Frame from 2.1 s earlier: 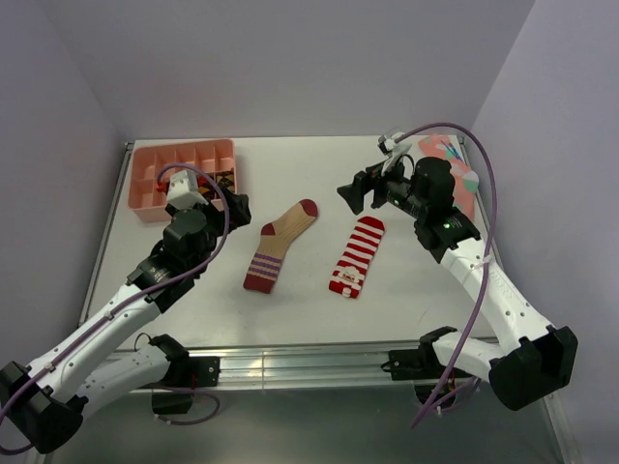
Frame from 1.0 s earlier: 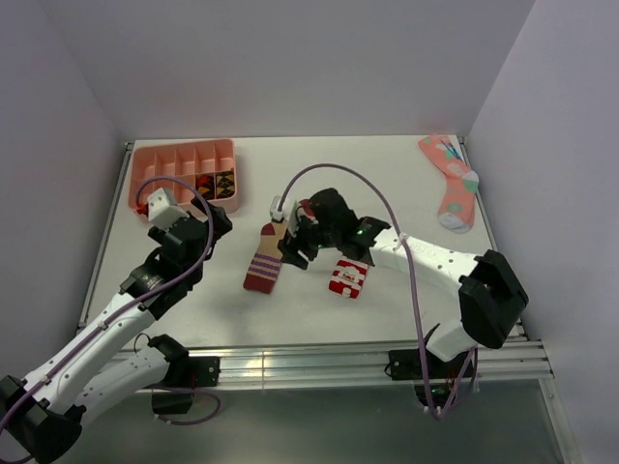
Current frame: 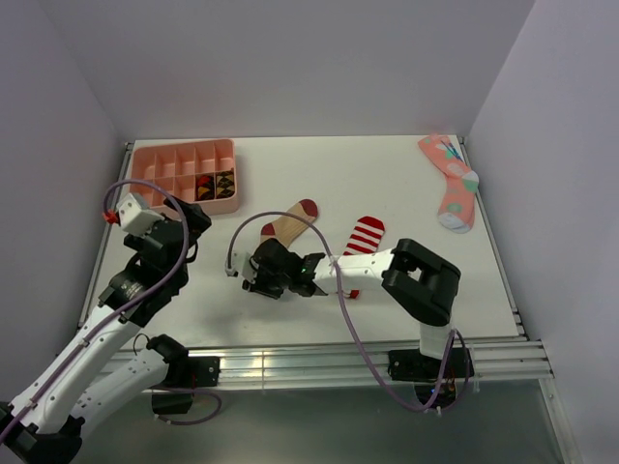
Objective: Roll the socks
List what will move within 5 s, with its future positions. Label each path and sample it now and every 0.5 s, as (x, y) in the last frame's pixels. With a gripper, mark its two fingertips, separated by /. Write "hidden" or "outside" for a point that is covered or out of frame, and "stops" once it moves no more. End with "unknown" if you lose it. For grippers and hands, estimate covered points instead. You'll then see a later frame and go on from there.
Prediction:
tan sock with maroon toe and purple stripes: (278, 244) (278, 244) (278, 244) (277, 244) (277, 243) (277, 243) (278, 244) (280, 241) (282, 236) stops
robot's left gripper: (169, 229)/(195, 205) (166, 229)/(192, 205) (165, 228)/(191, 204) (170, 236)/(197, 214) (174, 238)/(201, 216) (198, 244)/(221, 230) (230, 256)/(242, 253) (256, 256)/(263, 257) (261, 260)/(269, 261) (259, 267)/(267, 268) (257, 267)/(270, 268)
robot's right gripper: (258, 290)/(260, 281) (254, 293)/(256, 285) (252, 291)/(253, 285) (251, 289)/(251, 285) (252, 287)/(252, 287) (265, 287)/(265, 287) (266, 290)/(266, 290) (271, 285)/(271, 285) (273, 274)/(273, 274) (276, 265)/(276, 265) (277, 265)/(277, 265)

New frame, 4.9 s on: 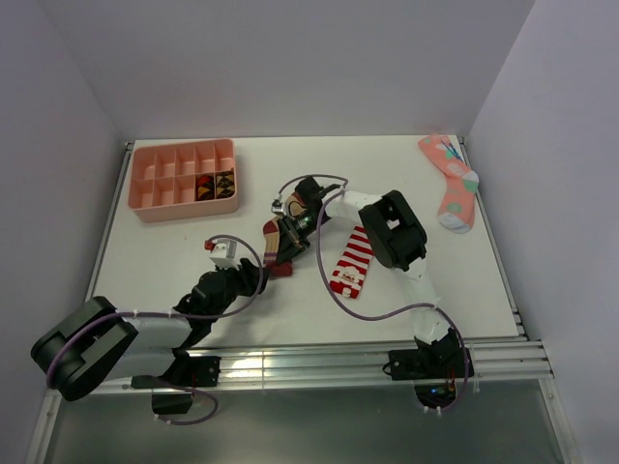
robot's left gripper: (257, 267)/(270, 268) (257, 266)/(270, 267) (258, 264)/(271, 264) (260, 262)/(273, 262) (268, 262)/(268, 262) (272, 261)/(272, 261) stops
robot's right gripper: (277, 264)/(277, 264) (277, 261)/(277, 261) (279, 262)/(279, 262) (277, 265)/(277, 265) (277, 266)/(277, 266) (279, 265)/(281, 264) (293, 248)/(297, 246) (290, 263)/(294, 257) (280, 270)/(285, 261) (278, 274)/(283, 263) (276, 280)/(283, 266)

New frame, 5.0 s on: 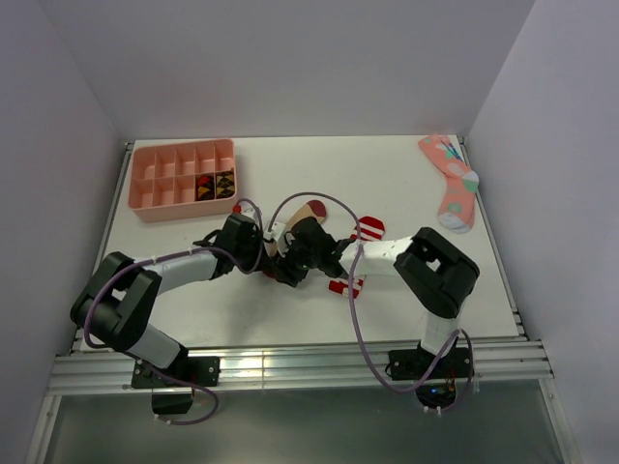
tan sock with maroon toe and purple stripes: (291, 239) (292, 239) (295, 245) (299, 250) (305, 253) (308, 251) (311, 249) (314, 247) (319, 245) (323, 242) (325, 243)
red and white striped sock: (357, 257) (357, 257) (357, 257) (357, 257) (357, 257) (357, 257) (357, 257) (357, 257) (357, 257) (363, 256) (378, 257)
robot's left gripper: (271, 265)/(271, 265) (271, 265)/(271, 265) (266, 257)/(272, 255) (272, 257)/(280, 259) (290, 271)/(298, 276) (293, 278)/(302, 284) (297, 279)/(306, 285) (305, 278)/(307, 279) (312, 276)/(313, 276) (317, 274)/(318, 274) (317, 274)/(319, 274)
robot's right gripper: (276, 280)/(283, 266) (279, 274)/(281, 269) (290, 278)/(292, 275) (298, 285)/(299, 284) (306, 289)/(307, 288) (308, 286)/(309, 286) (310, 285)/(311, 285) (312, 284)/(314, 284) (314, 281)/(318, 281) (333, 258)/(339, 257) (349, 260)/(356, 259)

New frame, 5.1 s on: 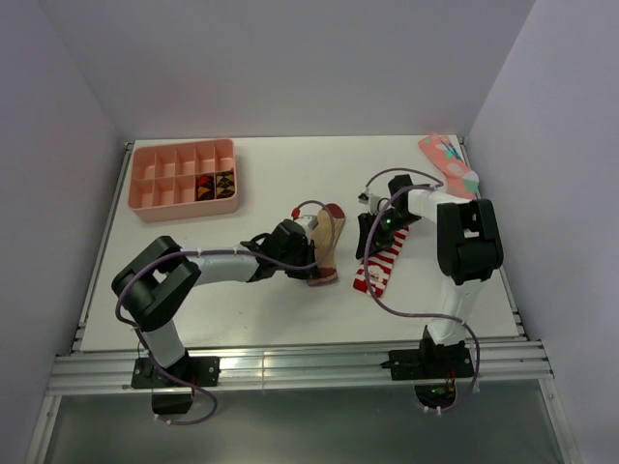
robot's right gripper: (356, 257)/(363, 256) (347, 259)/(351, 253) (338, 274)/(341, 265) (336, 274)/(339, 264) (334, 287)/(335, 277) (332, 291)/(332, 281) (331, 292)/(331, 281) (330, 293)/(330, 283) (327, 296)/(327, 286) stops

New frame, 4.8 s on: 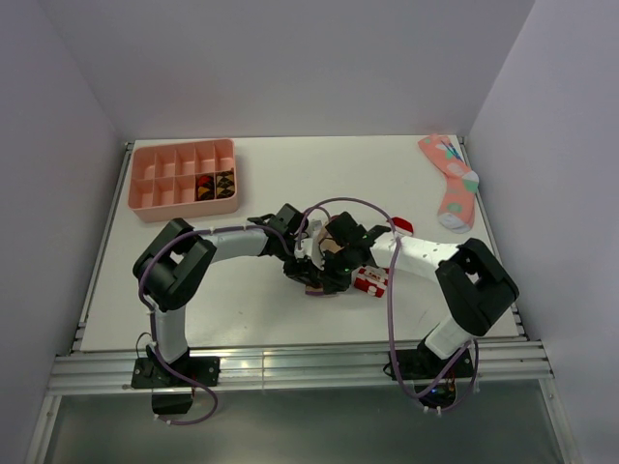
tan sock with maroon toe and purple stripes: (327, 254) (328, 254) (329, 254) (331, 254) (334, 254) (332, 253) (326, 252) (314, 251) (312, 251) (310, 251) (305, 251)
robot's left gripper: (317, 287)/(318, 287) (317, 287)/(319, 286) (318, 285)/(323, 284) (321, 286)/(326, 284) (330, 286)/(332, 285) (330, 286)/(332, 286) (320, 282)/(321, 282) (305, 281)/(306, 281) (305, 281)/(306, 281) (304, 282)/(305, 282) (295, 282)/(297, 282)
robot's right gripper: (325, 292)/(326, 288) (327, 291)/(327, 289) (330, 284)/(330, 283) (330, 278)/(331, 276) (340, 277)/(343, 272) (346, 262)/(349, 256) (345, 256)/(348, 250) (338, 263)/(340, 257) (331, 281)/(331, 270) (318, 287)/(317, 276) (303, 289)/(303, 277)

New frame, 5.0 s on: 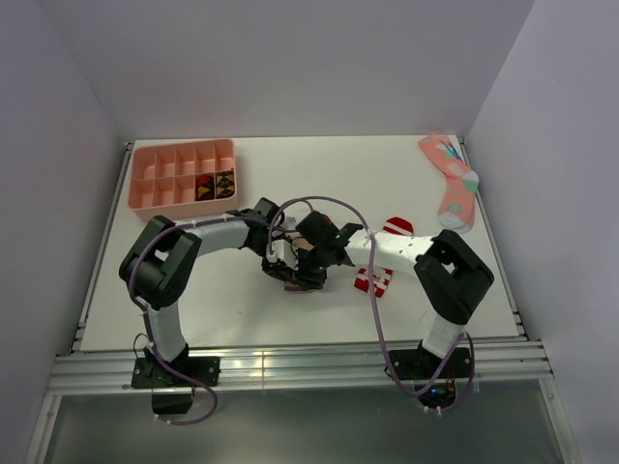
robot's left gripper: (294, 283)/(295, 282) (287, 282)/(288, 282) (282, 281)/(286, 279) (275, 266)/(283, 262) (274, 256)/(284, 254) (281, 259)/(290, 261) (287, 268)/(295, 270) (288, 269)/(296, 271) (290, 268)/(296, 269) (294, 265)/(294, 265) (296, 259)/(296, 259)
robot's right gripper: (302, 290)/(301, 278) (294, 290)/(294, 280) (290, 287)/(290, 281) (293, 280)/(294, 277) (299, 282)/(300, 281) (299, 280)/(301, 279) (299, 280)/(301, 279) (300, 279)/(301, 279) (300, 278)/(302, 278) (299, 274)/(304, 273) (313, 248)/(320, 246)

